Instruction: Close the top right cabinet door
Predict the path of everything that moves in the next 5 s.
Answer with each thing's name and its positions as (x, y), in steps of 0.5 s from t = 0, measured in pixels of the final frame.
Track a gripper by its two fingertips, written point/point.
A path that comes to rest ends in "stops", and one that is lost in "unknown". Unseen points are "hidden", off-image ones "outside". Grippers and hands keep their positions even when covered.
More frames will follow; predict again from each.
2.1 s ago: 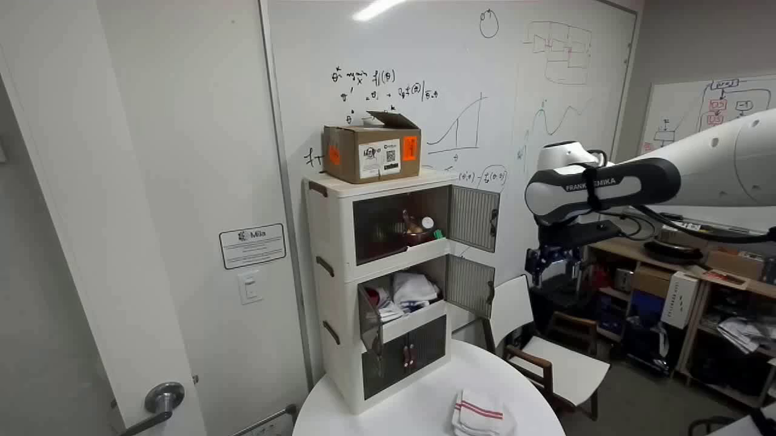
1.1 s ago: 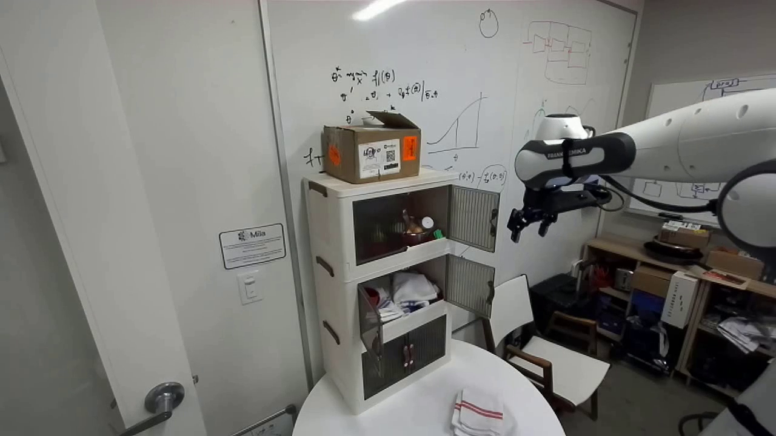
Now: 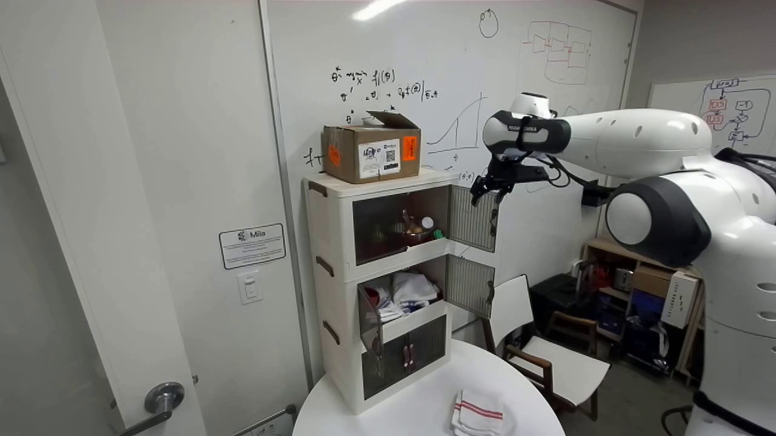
dark translucent cabinet door: (473, 217) (463, 221) (450, 223) (435, 220) stops
gripper: (497, 203)/(476, 206) (478, 214)/(461, 218) (453, 203)/(435, 205) (428, 209)/(410, 207) (419, 207)/(400, 205) (416, 210)/(397, 209) (415, 210)/(396, 209) (418, 218)/(399, 216) (424, 218)/(406, 217) (452, 217)/(434, 221) (444, 219)/(425, 225)

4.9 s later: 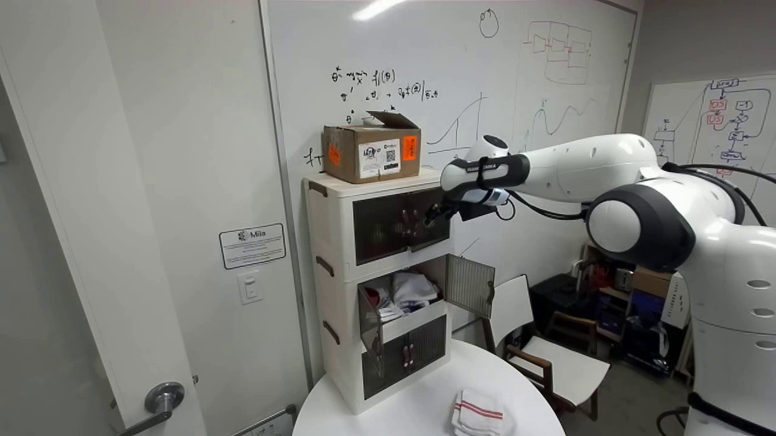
gripper: (447, 219)/(428, 225) (435, 221)/(415, 227) (430, 222)/(410, 228) (430, 222)/(409, 227) (428, 221)/(407, 224) (428, 221)/(406, 223) (429, 223)/(408, 224) (441, 231)/(420, 234) (448, 248)/(427, 251) (435, 248)/(414, 250) (431, 240)/(410, 243)

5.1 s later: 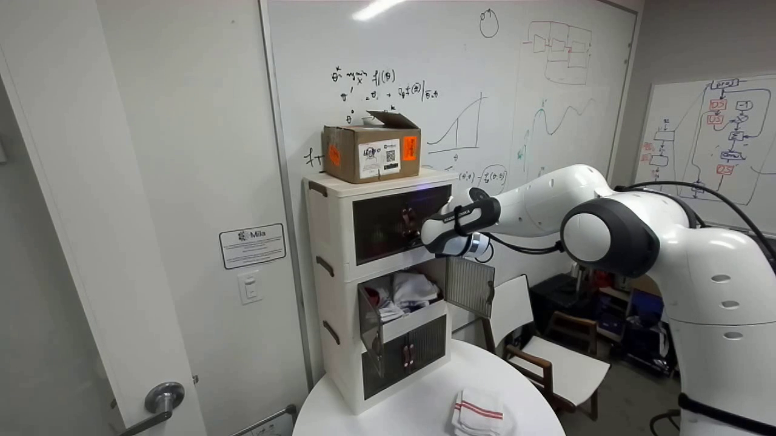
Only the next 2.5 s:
gripper: (431, 240)/(410, 243) (429, 238)/(408, 242) (431, 241)/(411, 246) (445, 249)/(427, 256) (461, 261)/(441, 268) (461, 267)/(438, 272)

